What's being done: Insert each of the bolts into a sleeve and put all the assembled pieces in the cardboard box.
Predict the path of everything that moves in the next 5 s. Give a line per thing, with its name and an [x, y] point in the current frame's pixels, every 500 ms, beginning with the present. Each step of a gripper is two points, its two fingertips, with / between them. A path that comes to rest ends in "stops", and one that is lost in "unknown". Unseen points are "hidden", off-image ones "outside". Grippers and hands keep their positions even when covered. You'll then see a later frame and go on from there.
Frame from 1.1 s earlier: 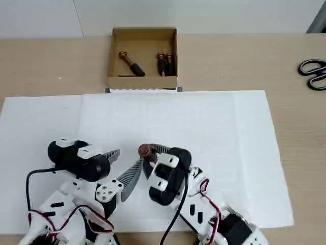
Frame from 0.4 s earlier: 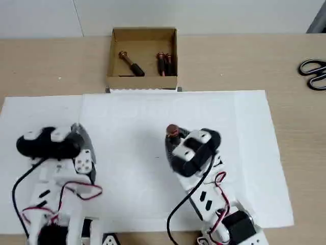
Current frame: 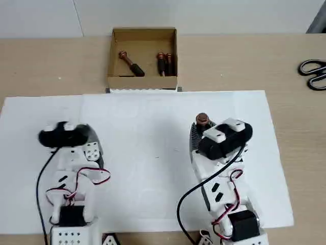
copper bolt with black sleeve: [203, 125] [206, 124] [202, 103] hidden hidden hidden [151, 67] stops
left gripper: [81, 127]/[86, 126] [87, 129]/[91, 128] [90, 130]/[93, 129] stops
right gripper: [194, 124]/[209, 120] [197, 122]/[212, 120] [194, 105]/[208, 102] [174, 86]/[186, 83] [155, 67]/[164, 64] [148, 67]/[157, 64] [146, 67]/[157, 64] [151, 64]/[163, 61] [161, 65]/[173, 62] [182, 87]/[192, 84] [204, 108]/[212, 105]

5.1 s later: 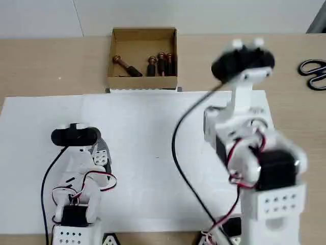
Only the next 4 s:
right gripper: [208, 112]/[215, 110] [202, 148]/[206, 146] [199, 157]/[202, 155] stops

